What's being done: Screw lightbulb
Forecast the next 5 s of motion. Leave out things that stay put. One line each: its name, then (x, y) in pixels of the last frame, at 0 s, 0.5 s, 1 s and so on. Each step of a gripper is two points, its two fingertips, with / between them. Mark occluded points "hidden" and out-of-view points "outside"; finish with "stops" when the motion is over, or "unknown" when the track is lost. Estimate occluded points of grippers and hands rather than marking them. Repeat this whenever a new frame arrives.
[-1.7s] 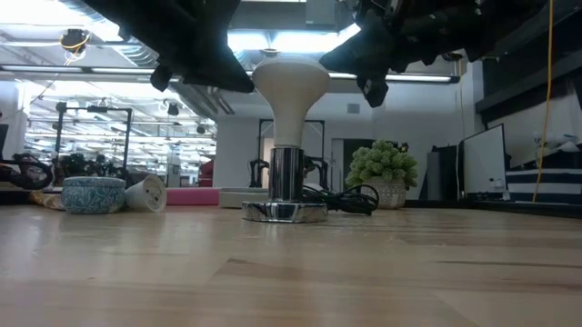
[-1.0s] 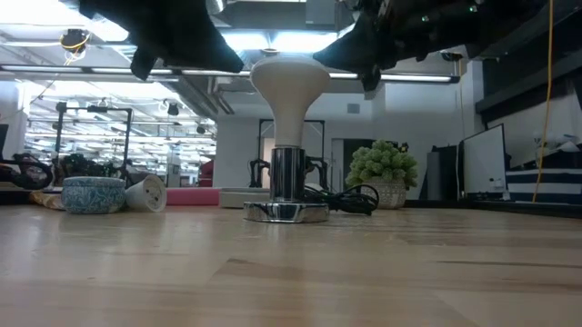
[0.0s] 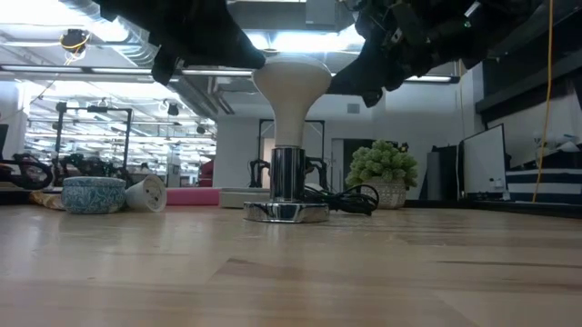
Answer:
bundled black power cord: (346, 201) (346, 201) (352, 201) (367, 203) (376, 203) stops
robot's left gripper: (263, 62)/(263, 62) (260, 63)/(260, 63) (254, 69)/(254, 69) (249, 74)/(249, 74) (252, 78)/(252, 78) (250, 76)/(250, 76) (241, 33)/(241, 33) outside outside (263, 10)/(263, 9) (280, 8)/(280, 8)
robot's right gripper: (324, 89)/(324, 89) (329, 87)/(328, 88) (333, 81)/(333, 82) (339, 69)/(338, 70) (338, 70)/(338, 71) (343, 74)/(342, 74) (365, 48)/(364, 49) (367, 22)/(367, 23) (354, 24)/(353, 25) (349, 25)/(349, 25) (336, 72)/(336, 72)

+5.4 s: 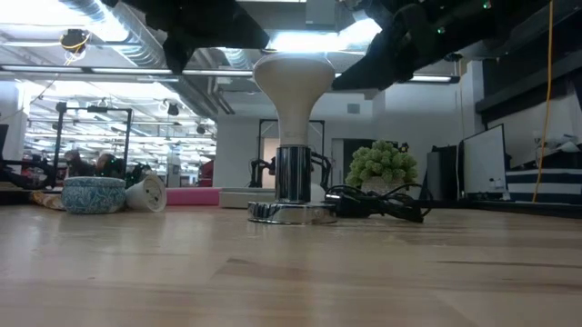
robot's left gripper: (266, 44)/(266, 44) (270, 52)/(270, 52) (269, 50)/(269, 50) (266, 56)/(266, 56) (267, 56)/(267, 56) (266, 56)/(266, 56) (263, 61)/(263, 61) (262, 61)/(262, 61) (262, 68)/(262, 68) (261, 67)/(261, 66) (254, 48)/(254, 48)
robot's right gripper: (333, 87)/(333, 87) (334, 84)/(334, 84) (333, 85)/(333, 85) (328, 74)/(328, 75) (323, 74)/(323, 74) (320, 86)/(320, 86) (322, 87)/(322, 87) (334, 93)/(334, 93) (336, 90)/(336, 90) (334, 96)/(334, 96) (338, 99)/(338, 99)

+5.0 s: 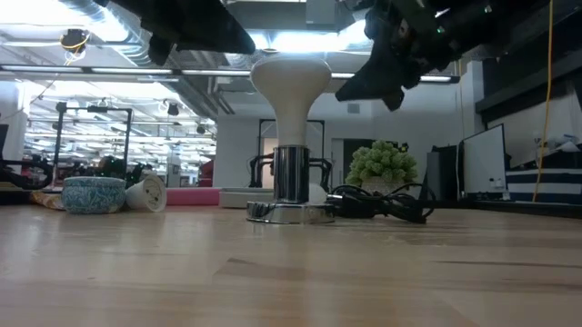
bundled black power cord: (380, 203) (380, 203) (380, 203) (380, 203) (380, 203) (376, 203) (374, 203) (383, 204) (390, 205) stops
robot's left gripper: (254, 48)/(254, 48) (273, 57)/(273, 57) (270, 62)/(270, 62) (270, 62)/(270, 62) (270, 62)/(270, 62) (268, 62)/(268, 62) (262, 68)/(262, 68) (257, 71)/(257, 71) (260, 76)/(260, 76) (253, 52)/(253, 52) (255, 39)/(255, 39)
robot's right gripper: (338, 99)/(338, 99) (335, 78)/(335, 78) (334, 79)/(334, 79) (333, 84)/(333, 84) (323, 83)/(323, 83) (325, 81)/(325, 81) (327, 76)/(327, 76) (334, 70)/(334, 70) (332, 56)/(332, 56) (326, 31)/(326, 31) (324, 56)/(324, 56)

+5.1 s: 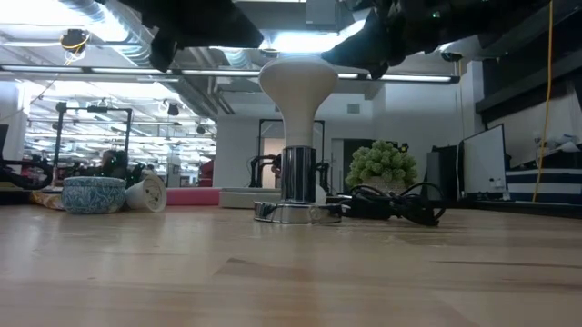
robot's left gripper: (261, 42)/(261, 42) (273, 57)/(273, 57) (274, 63)/(274, 63) (266, 70)/(266, 70) (266, 77)/(266, 76) (258, 54)/(258, 54) (264, 43)/(264, 43) (282, 67)/(282, 67) (280, 69)/(280, 69) (274, 70)/(274, 70) (276, 75)/(276, 75)
robot's right gripper: (324, 60)/(324, 60) (325, 77)/(325, 77) (328, 77)/(328, 77) (332, 70)/(332, 70) (331, 49)/(331, 49) (325, 42)/(325, 43) (337, 53)/(337, 53) (330, 84)/(330, 84) (331, 85)/(331, 85) (339, 85)/(339, 85) (341, 85)/(341, 85)

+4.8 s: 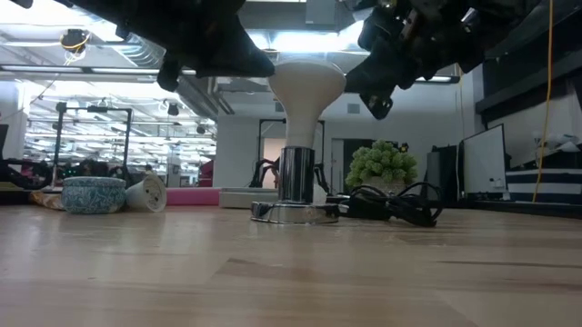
large white lightbulb: (306, 96) (301, 97) (296, 97) (289, 98) (277, 100) (265, 102) (257, 104) (257, 104) (257, 104) (279, 104) (292, 104)
chrome lamp base with socket: (296, 192) (285, 190) (275, 187) (266, 187) (260, 188) (254, 189) (251, 190) (251, 190) (251, 190) (275, 191) (289, 192)
bundled black power cord: (390, 205) (374, 206) (358, 207) (347, 206) (343, 205) (340, 203) (337, 203) (337, 203) (337, 203) (360, 203) (373, 203)
blue patterned ceramic bowl: (94, 195) (94, 195) (94, 195) (94, 195) (94, 195) (94, 195) (94, 195) (94, 195) (94, 195) (71, 195) (59, 195)
robot's left gripper: (275, 72)/(275, 72) (270, 84)/(270, 84) (268, 96)/(268, 96) (262, 78)/(262, 78) (250, 108)/(250, 108) (229, 154)/(229, 154) (261, 78)/(261, 78) (207, 71)/(207, 71) (208, 163)/(208, 163) (244, 196)/(244, 196) (269, 171)/(269, 171)
robot's right gripper: (340, 85)/(340, 85) (342, 82)/(342, 83) (337, 82)/(337, 83) (332, 78)/(332, 79) (330, 73)/(330, 73) (329, 73)/(329, 74) (322, 72)/(322, 72) (327, 90)/(327, 90) (329, 87)/(328, 88) (328, 87)/(328, 87) (335, 81)/(335, 82)

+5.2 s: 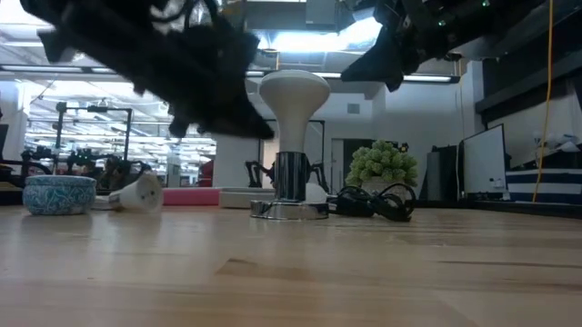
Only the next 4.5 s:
bundled black power cord: (374, 203) (374, 203) (374, 203) (374, 203) (376, 203) (386, 204) stops
robot's left gripper: (272, 137)/(272, 137) (270, 69)/(270, 69) (269, 76)/(269, 76) (272, 79)/(272, 79) (268, 88)/(268, 88) (267, 92)/(267, 92) (268, 95)/(268, 95) (263, 93)/(263, 93) (265, 69)/(265, 69) (273, 59)/(273, 59)
robot's right gripper: (343, 78)/(343, 78) (338, 82)/(338, 82) (335, 87)/(335, 87) (325, 102)/(325, 102) (329, 106)/(329, 106) (334, 96)/(334, 97) (336, 95)/(336, 95) (353, 95)/(353, 95) (347, 82)/(347, 82) (341, 86)/(341, 86)

